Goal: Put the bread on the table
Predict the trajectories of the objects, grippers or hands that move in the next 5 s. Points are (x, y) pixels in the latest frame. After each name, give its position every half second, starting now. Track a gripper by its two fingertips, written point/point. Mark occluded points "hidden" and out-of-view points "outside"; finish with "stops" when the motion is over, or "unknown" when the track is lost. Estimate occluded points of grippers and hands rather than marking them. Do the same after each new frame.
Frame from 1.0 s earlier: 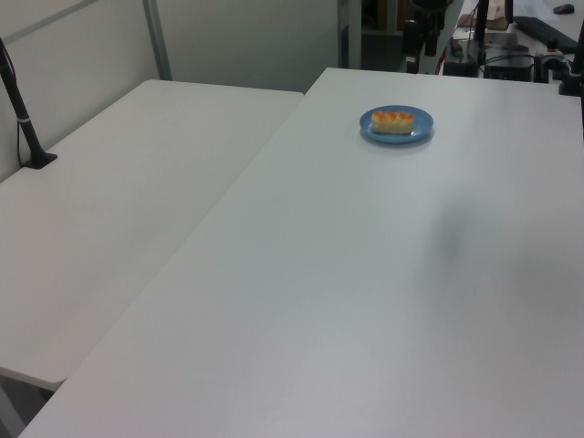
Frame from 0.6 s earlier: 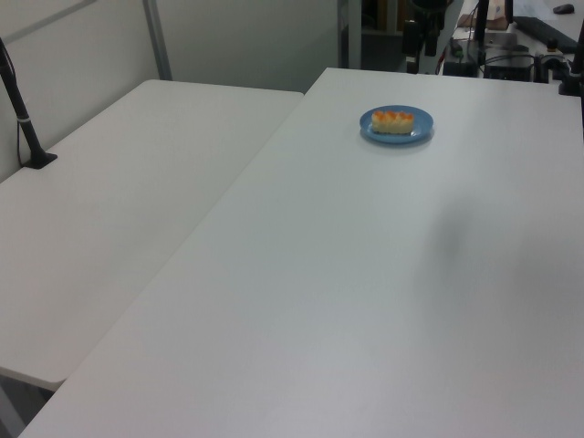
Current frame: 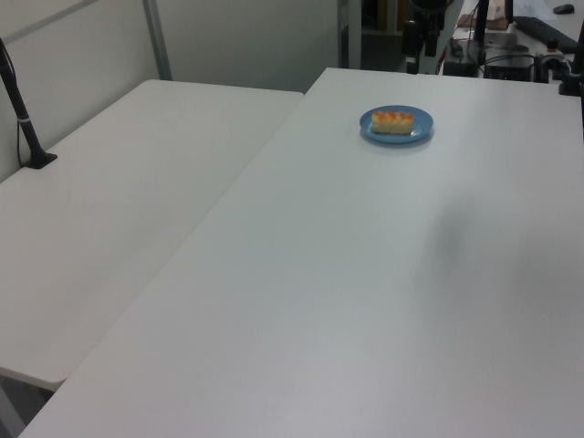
bread: (392, 122) (392, 122) (392, 122) (392, 122) (392, 122) (392, 122) (392, 122) (392, 122) (391, 120) (380, 112) (355, 143)
gripper: (430, 57)/(413, 74) (430, 58)/(413, 75) (430, 59)/(413, 76) (430, 60)/(413, 77) (431, 58)/(417, 74) (425, 67)/(413, 83) (407, 101)/(394, 119) (400, 112)/(388, 130) (394, 120)/(389, 128) (383, 106)/(378, 112) (356, 146)/(351, 153)

